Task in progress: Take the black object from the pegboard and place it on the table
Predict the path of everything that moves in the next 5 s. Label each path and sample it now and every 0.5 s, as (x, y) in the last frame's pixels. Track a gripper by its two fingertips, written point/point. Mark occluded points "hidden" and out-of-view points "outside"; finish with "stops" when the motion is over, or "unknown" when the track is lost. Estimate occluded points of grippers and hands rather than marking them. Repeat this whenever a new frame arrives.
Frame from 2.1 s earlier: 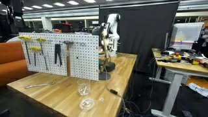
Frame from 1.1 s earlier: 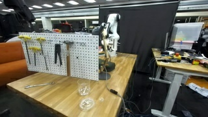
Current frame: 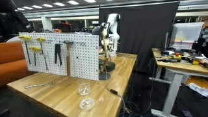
robot gripper: (31, 30)/(27, 31) (29, 39)/(27, 38) (30, 41)/(27, 40) (33, 41)/(30, 39) (40, 42)/(37, 41) (45, 44)/(42, 43) (49, 46)/(45, 45) (53, 48)/(49, 48) (57, 50)/(53, 51) (57, 51)/(52, 52) (58, 52)/(52, 53)

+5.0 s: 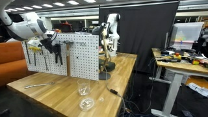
robot gripper: (58, 52)/(52, 53) (58, 53)/(53, 54) (59, 54)/(54, 55) (62, 55)/(56, 56) (63, 56)/(57, 56) (63, 56)/(59, 57) (62, 56)/(59, 57) (61, 56)/(59, 57) (59, 56)/(56, 57) (57, 56)/(54, 57) (55, 56)/(52, 57)

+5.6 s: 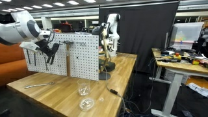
black crimping pliers: (53, 53) (53, 53) (52, 53) (52, 53) (52, 53) (51, 52) (50, 53) (49, 63) (48, 73) (50, 81) (58, 86)
robot gripper: (53, 55)/(50, 56) (52, 55)/(50, 56) (52, 55)/(49, 56) (51, 56)/(49, 57) (51, 55)/(49, 56) (51, 54)/(48, 55) (49, 55)/(47, 56) (47, 65)/(45, 65) (45, 75)/(43, 75) (45, 82)/(42, 81) (47, 84)/(45, 82)

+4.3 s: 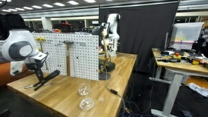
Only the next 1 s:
black crimping pliers: (47, 79) (55, 84) (63, 89)
robot gripper: (44, 82)/(41, 81) (46, 83)/(44, 82) (48, 85)/(47, 83)

